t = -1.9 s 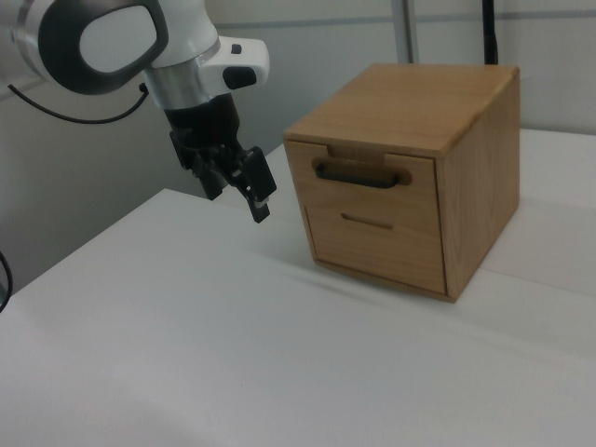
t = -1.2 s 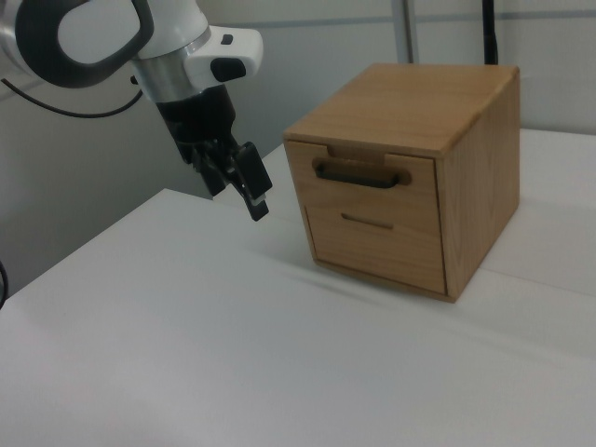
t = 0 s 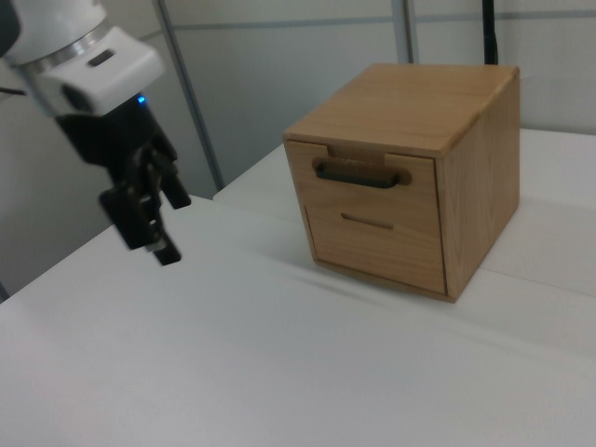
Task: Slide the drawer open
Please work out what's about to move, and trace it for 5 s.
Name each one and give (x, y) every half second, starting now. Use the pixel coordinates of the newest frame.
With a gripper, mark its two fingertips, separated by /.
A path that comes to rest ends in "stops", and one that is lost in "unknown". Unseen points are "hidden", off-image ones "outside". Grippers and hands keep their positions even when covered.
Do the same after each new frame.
wooden drawer with black handle: (367, 183) (367, 183) (367, 183) (367, 183) (367, 183) (367, 183) (367, 183) (366, 184) (364, 186) (362, 190) (359, 195)
gripper: (173, 258)/(184, 207) (168, 286)/(202, 226) (230, 261)/(252, 201) (285, 229)/(300, 174) (333, 218)/(343, 168) (343, 207)/(350, 160) (350, 191)/(354, 162) (352, 185)/(353, 176) (350, 187)/(351, 178) (328, 190)/(330, 181) (309, 187)/(310, 182)

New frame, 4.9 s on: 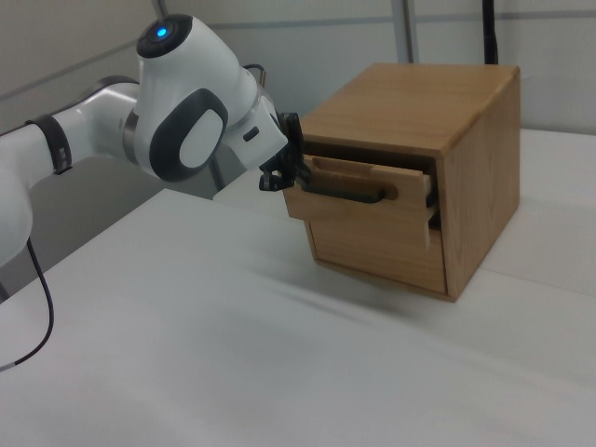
wooden drawer with black handle: (359, 195) (359, 195) (359, 196) (358, 197) (354, 202) (348, 209) (341, 216) (333, 226) (326, 235) stops
gripper: (305, 183)/(307, 174) (325, 206)/(331, 183) (331, 223)/(341, 179) (338, 229)/(344, 196) (341, 212)/(343, 200) (340, 212)/(341, 203) (311, 242)/(314, 234) (286, 270)/(290, 262) (303, 263)/(307, 257) (300, 222)/(308, 188) (302, 207)/(287, 168)

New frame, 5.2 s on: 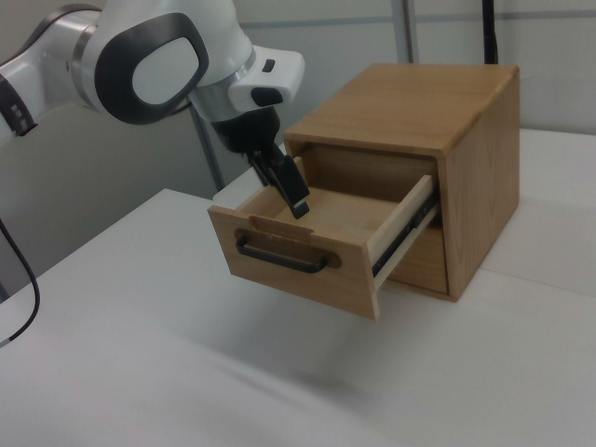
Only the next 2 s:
gripper: (302, 213)/(272, 185) (284, 245)/(237, 234) (272, 244)/(226, 237) (281, 253)/(236, 244) (289, 261)/(244, 251)

